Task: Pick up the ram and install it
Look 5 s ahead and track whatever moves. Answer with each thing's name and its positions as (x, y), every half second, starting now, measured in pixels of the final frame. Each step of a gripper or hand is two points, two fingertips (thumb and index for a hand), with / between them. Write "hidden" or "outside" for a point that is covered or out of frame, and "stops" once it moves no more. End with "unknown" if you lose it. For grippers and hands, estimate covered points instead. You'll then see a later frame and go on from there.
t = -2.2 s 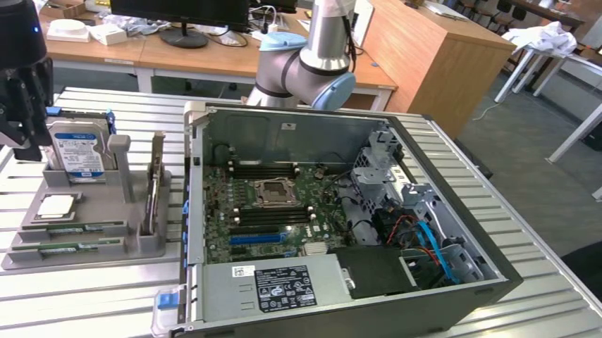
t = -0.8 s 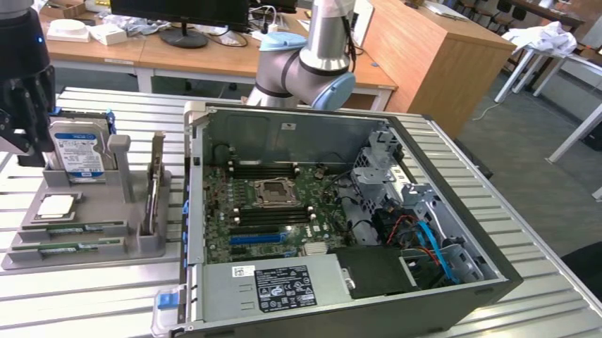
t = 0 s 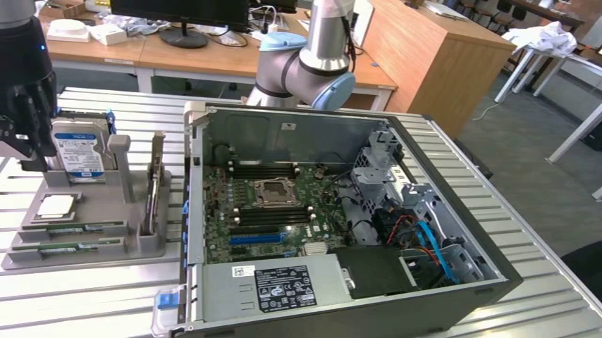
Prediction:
black robot gripper: (35, 171)/(43, 155) (37, 174)/(45, 158) (38, 177)/(47, 161) (39, 179)/(48, 163) (41, 182)/(49, 166) (42, 185)/(51, 169) (43, 188)/(52, 172) (45, 191)/(53, 175) (46, 194)/(55, 177) (48, 197)/(56, 180) (49, 200)/(58, 183)

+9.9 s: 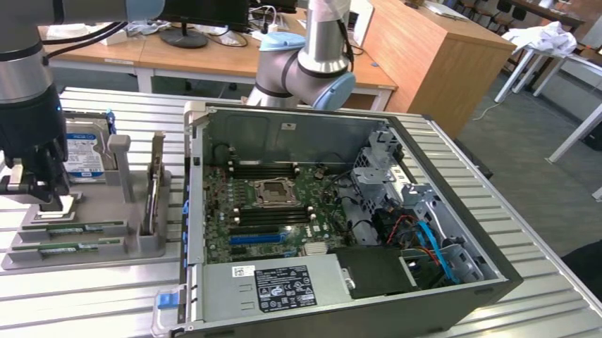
black robot gripper: (51, 210)/(59, 193) (53, 213)/(61, 196) (54, 216)/(62, 199) (54, 218)/(62, 201) (54, 220)/(63, 203) (55, 222)/(63, 205) (53, 224)/(62, 207) (52, 226)/(61, 209) (52, 228)/(60, 211) (53, 230)/(62, 213) (54, 233)/(62, 216)
person's hand: outside outside outside outside outside outside outside outside outside (565, 126)/(569, 135) (564, 113)/(568, 123)

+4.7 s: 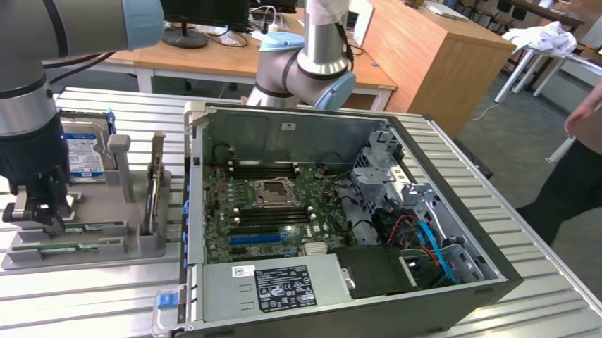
black robot gripper: (54, 231)/(62, 214) (54, 234)/(63, 217) (55, 236)/(64, 219) (56, 239)/(65, 222) (56, 240)/(65, 223) (56, 240)/(65, 224) (56, 241)/(65, 224) (57, 243)/(66, 226) (58, 245)/(67, 228) stops
person's hand: (565, 126)/(569, 135) (563, 105)/(567, 114) (550, 95)/(554, 104) (539, 97)/(541, 106) (565, 111)/(560, 122) (556, 88)/(546, 100) (554, 74)/(543, 82) stops

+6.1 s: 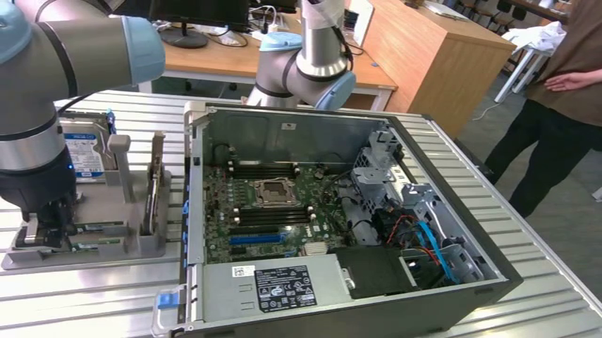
black robot gripper: (61, 251)/(69, 234) (64, 251)/(72, 234) (67, 251)/(75, 234) (70, 250)/(78, 234) (74, 250)/(81, 233) (77, 250)/(84, 233) stops
person's hand: (557, 76)/(545, 84) (558, 76)/(545, 84) (559, 76)/(546, 84) (558, 75)/(546, 83) (557, 74)/(545, 82) (557, 73)/(544, 81) (555, 72)/(543, 79) (554, 69)/(542, 77) (557, 66)/(545, 73) (562, 62)/(551, 69) (573, 54)/(562, 62)

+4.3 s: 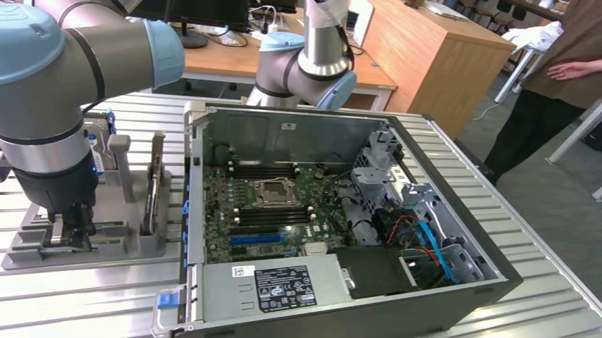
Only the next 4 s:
person's hand: (559, 65)/(547, 71) (568, 58)/(557, 65) (561, 48)/(550, 56) (540, 38)/(530, 46) (520, 29)/(510, 36) (507, 22)/(499, 30) (495, 21)/(491, 28) outside outside

